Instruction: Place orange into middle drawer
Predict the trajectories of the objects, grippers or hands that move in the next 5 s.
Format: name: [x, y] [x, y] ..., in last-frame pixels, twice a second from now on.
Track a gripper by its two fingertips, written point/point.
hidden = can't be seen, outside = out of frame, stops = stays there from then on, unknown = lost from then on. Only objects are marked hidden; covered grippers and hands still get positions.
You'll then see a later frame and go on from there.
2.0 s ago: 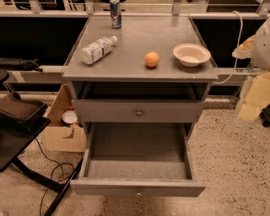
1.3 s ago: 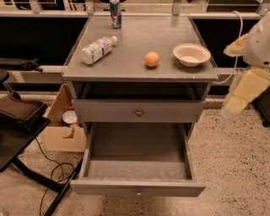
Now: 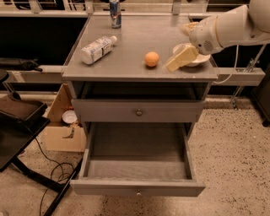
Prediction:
orange: [152, 59] [152, 59] [152, 59] [152, 59] [152, 59] [151, 58] [150, 57] [150, 46] [154, 38] [158, 60] [168, 108]
robot gripper with yellow fingers: [166, 69]/[180, 28] [152, 67]/[166, 28] [144, 66]/[156, 33] [145, 70]/[157, 38] [147, 69]/[154, 47] [146, 66]/[149, 53] [145, 65]/[148, 51] [145, 55]/[149, 41] [149, 50]/[153, 34] [150, 70]/[155, 54] [160, 115]/[165, 102]

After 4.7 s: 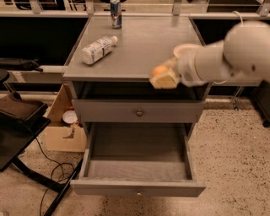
orange: [161, 74] [172, 125] [175, 150] [170, 151] [162, 154] [155, 157] [153, 159] [153, 159] [153, 160] [151, 158] [150, 155]
robot gripper with yellow fingers: [152, 83]/[157, 68] [165, 131]/[170, 119] [169, 155]/[173, 143] [165, 156]/[169, 146] [157, 159]/[161, 149] [150, 162]/[154, 152] [148, 165]/[152, 154] [147, 165]/[152, 153] [147, 166]/[154, 151] [146, 166]/[155, 145] [146, 166]/[156, 140]

